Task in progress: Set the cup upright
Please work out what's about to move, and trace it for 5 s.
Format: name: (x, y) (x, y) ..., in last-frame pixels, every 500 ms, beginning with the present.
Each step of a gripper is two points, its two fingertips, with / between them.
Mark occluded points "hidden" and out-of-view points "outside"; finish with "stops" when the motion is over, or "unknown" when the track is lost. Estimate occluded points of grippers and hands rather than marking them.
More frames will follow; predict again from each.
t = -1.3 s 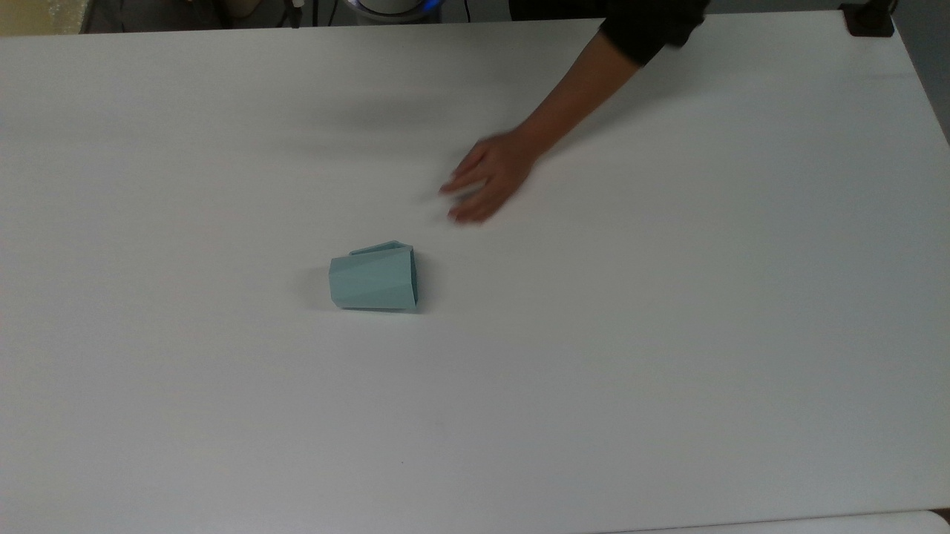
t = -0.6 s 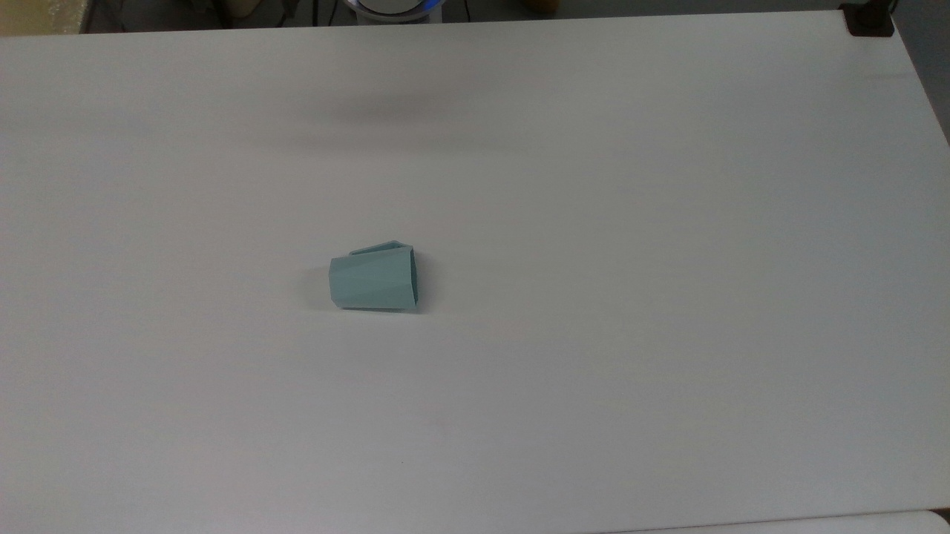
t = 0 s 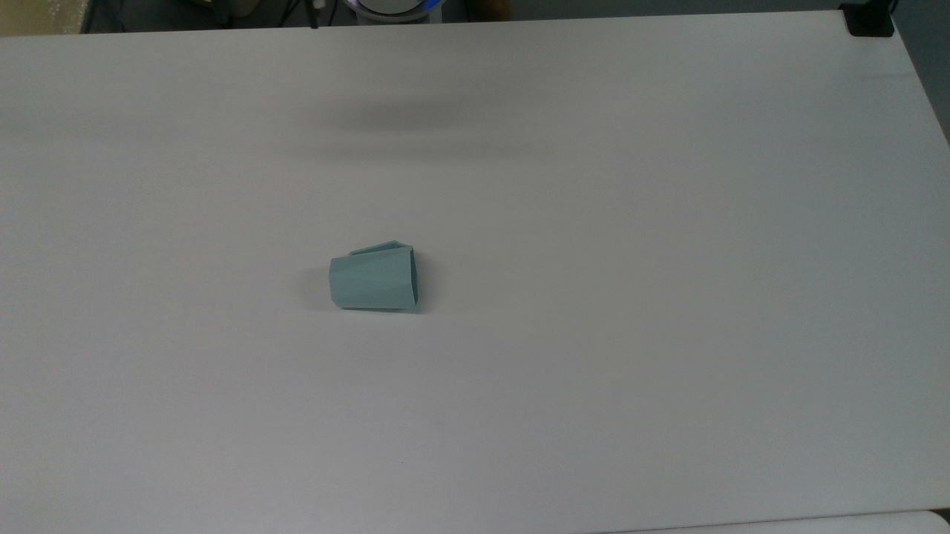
teal hexagonal cup: (374, 277) (374, 277) (374, 277) (374, 277) (374, 277) (374, 277) (373, 277) (373, 272) (370, 242) (376, 160) (374, 143)
robot gripper: (223, 21)/(315, 27) (314, 86)/(404, 107) (398, 162)/(467, 196) (421, 217)/(462, 248) (400, 239)/(433, 268) (379, 253)/(407, 275) (369, 263)/(387, 276) (366, 263)/(376, 270) (349, 230)/(356, 234) (341, 158)/(348, 160) (336, 147)/(343, 148)

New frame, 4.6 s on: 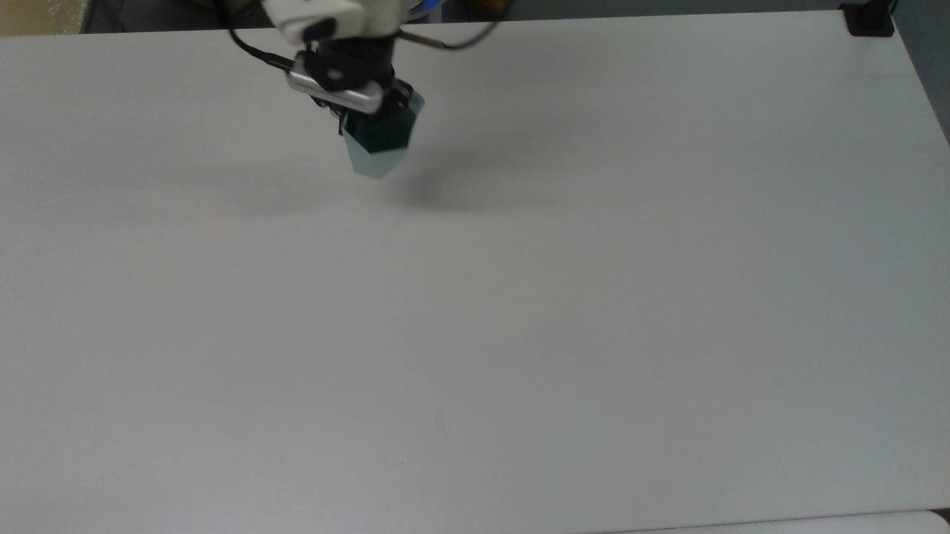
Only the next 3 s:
teal hexagonal cup: (380, 131) (371, 148) (367, 165) (373, 177) stops
robot gripper: (341, 133)/(349, 135) (334, 152)/(341, 153) (330, 170)/(338, 170) (335, 181)/(343, 181) (333, 183)/(352, 182) (299, 145)/(357, 154) (282, 126)/(359, 139)

